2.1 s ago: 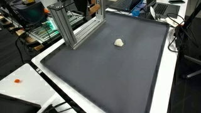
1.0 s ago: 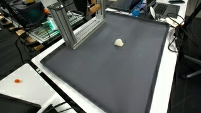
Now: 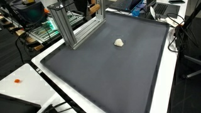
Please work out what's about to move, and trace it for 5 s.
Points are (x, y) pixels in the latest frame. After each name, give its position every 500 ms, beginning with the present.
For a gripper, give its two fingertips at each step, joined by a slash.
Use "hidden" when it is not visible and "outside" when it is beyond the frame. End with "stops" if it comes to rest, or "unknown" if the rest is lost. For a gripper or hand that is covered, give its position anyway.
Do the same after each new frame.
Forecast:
wooden dough roller: (94, 6) (94, 6) (94, 6) (94, 6) (94, 6) (94, 6) (94, 6) (95, 6) (95, 5) (100, 1) (110, 5)

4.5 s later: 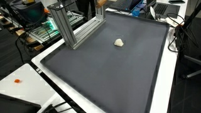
wooden dough roller: (101, 1) (111, 5) (119, 8) (119, 10) (120, 19) (119, 26) (118, 30) (120, 33) (122, 34) (121, 35) (119, 35)
gripper: outside outside outside outside (119, 1)/outside (119, 11)/(122, 9) (118, 18)/(121, 15) (120, 21)/(122, 18) (122, 24)/(125, 21) (121, 24)/(124, 21) (118, 24)/(122, 21)

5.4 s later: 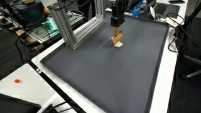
gripper: (117, 23)/(120, 21) (114, 23)/(118, 21) (113, 23)/(118, 21) (114, 23)/(120, 22) (115, 25)/(122, 24) (114, 25)/(122, 25) (114, 25)/(121, 25) (114, 24)/(121, 24) (113, 22)/(120, 22) stops

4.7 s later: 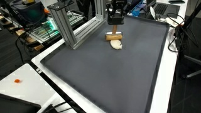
wooden dough roller: (114, 33) (115, 33) (116, 35) (117, 38) (118, 40) (118, 40) (117, 39) (116, 37) (115, 34) (114, 33) (115, 34)
gripper: (112, 22)/(119, 22) (113, 22)/(120, 22) (114, 24)/(121, 23) (115, 26)/(122, 26) (115, 27)/(123, 27) (115, 28)/(123, 28) (115, 28)/(122, 27) (114, 26)/(122, 25) (113, 23)/(120, 23) stops

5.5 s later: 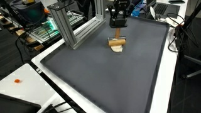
wooden dough roller: (117, 37) (118, 39) (119, 41) (117, 38) (115, 35) (113, 33) (114, 28) (114, 24) (113, 15) (109, 9) (105, 4)
gripper: (115, 25)/(122, 25) (116, 29)/(124, 28) (116, 29)/(124, 28) (115, 27)/(123, 26) (113, 24)/(120, 23) (112, 22)/(118, 21) (112, 20)/(118, 19) (112, 11)/(119, 9) outside outside outside

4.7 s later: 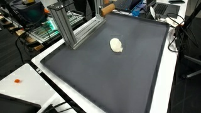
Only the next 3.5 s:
wooden dough roller: (107, 6) (103, 3) (100, 2) (97, 2) (94, 4) (94, 6) stops

